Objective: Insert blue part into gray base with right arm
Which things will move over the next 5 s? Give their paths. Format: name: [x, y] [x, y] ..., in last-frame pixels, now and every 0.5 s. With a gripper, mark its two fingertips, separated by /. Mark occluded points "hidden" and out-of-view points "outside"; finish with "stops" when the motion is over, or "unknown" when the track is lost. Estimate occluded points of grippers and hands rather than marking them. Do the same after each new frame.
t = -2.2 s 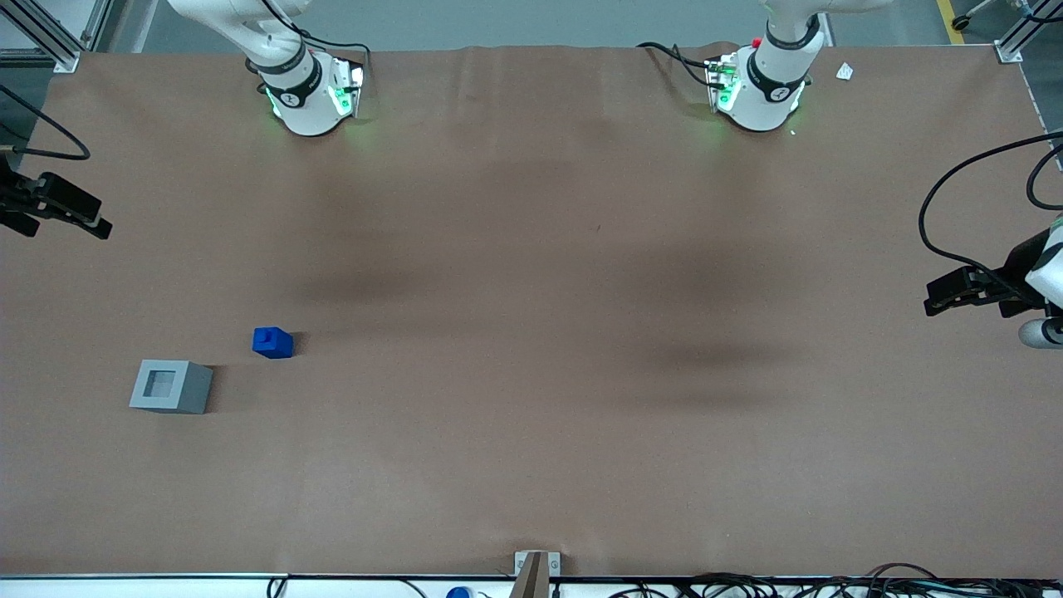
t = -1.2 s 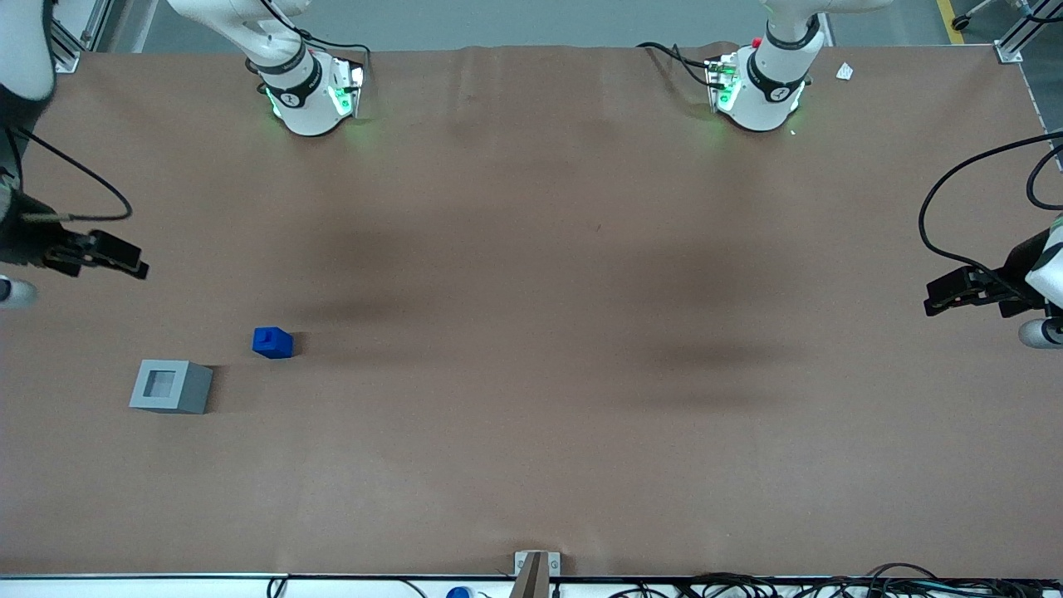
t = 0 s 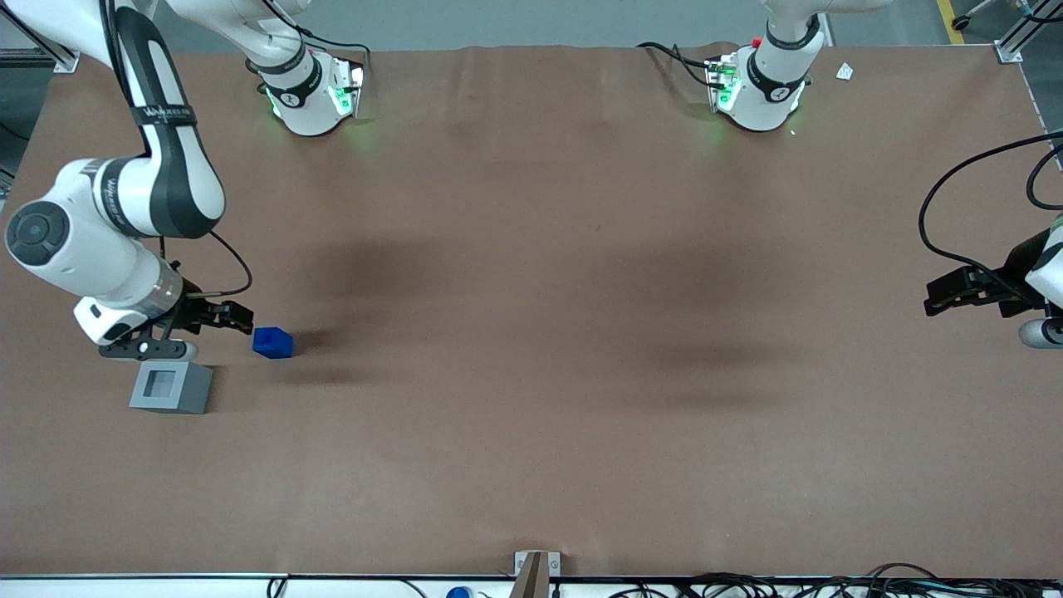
blue part: [272, 342] [272, 342] [272, 342] [272, 342] [272, 342] [272, 342] [272, 342] [271, 343] [270, 344] [262, 346] [250, 351]
gripper: [202, 330]/[250, 330] [219, 341]/[265, 340] [236, 343]/[280, 342] [245, 343]/[287, 342] [245, 344]/[285, 342] [250, 344]/[285, 343] [251, 345]/[282, 343] [255, 345]/[279, 344] [255, 345]/[279, 344] [247, 348]/[271, 347] [233, 352]/[258, 352]

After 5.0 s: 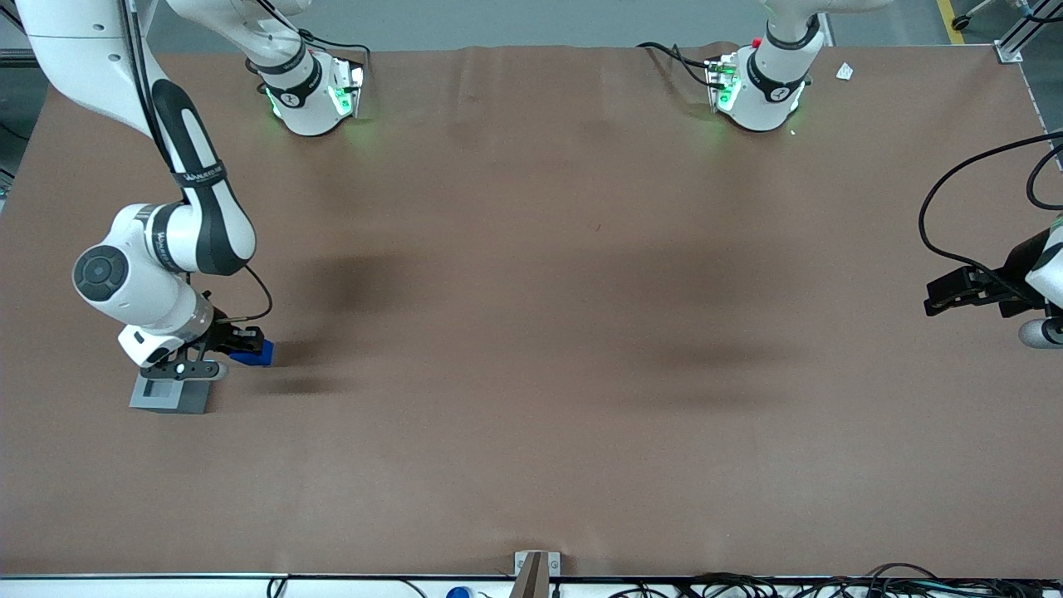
blue part: [251, 350] [226, 355] [199, 361] [172, 366] [144, 371] [143, 372] [143, 372] [146, 374] stops
gripper: [234, 352]/[258, 351] [208, 356]/[233, 356] [159, 368]/[186, 370] [135, 370]/[161, 373] [118, 373]/[145, 374] [122, 373]/[148, 375] [122, 373]/[148, 375] [123, 373]/[150, 375] stops

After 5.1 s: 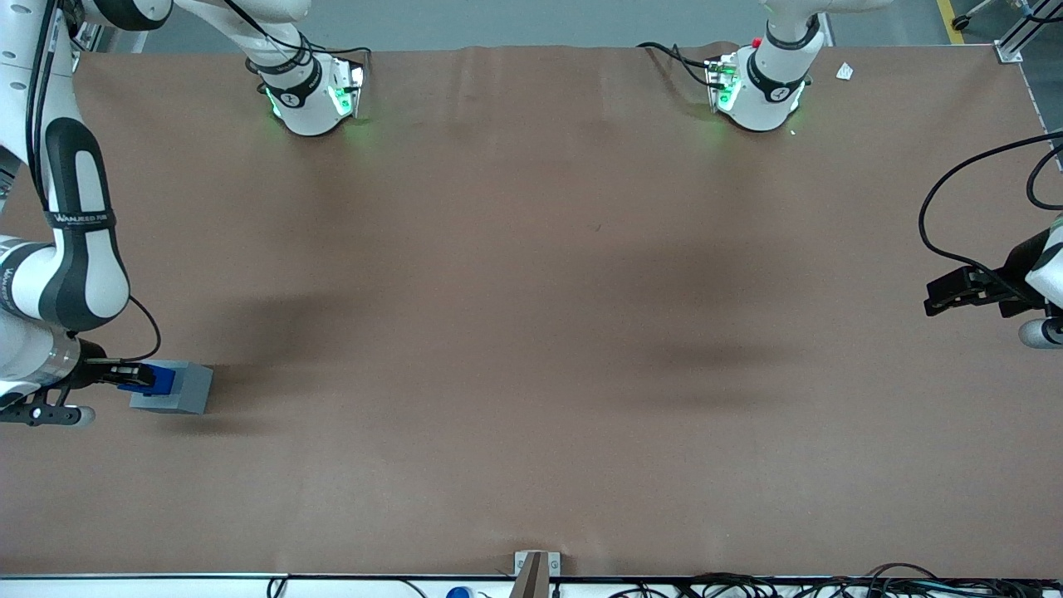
gripper: [126, 381]/[153, 382] [126, 381]/[153, 382] [126, 381]/[153, 383] [127, 382]/[154, 383] [128, 382]/[154, 383] [130, 383]/[156, 384] [123, 384]/[161, 385] [113, 388]/[162, 389] [77, 372]/[134, 370] [77, 325]/[138, 325] [62, 263]/[129, 262]

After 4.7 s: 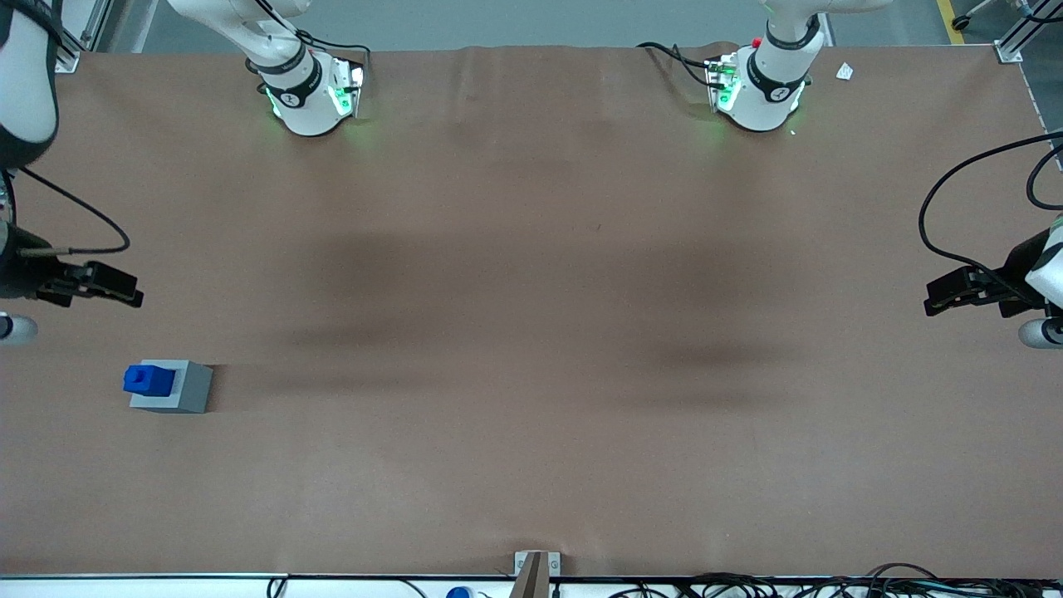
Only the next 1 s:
gripper: [75, 302]/[139, 302] [56, 232]/[123, 231] [66, 194]/[132, 192]

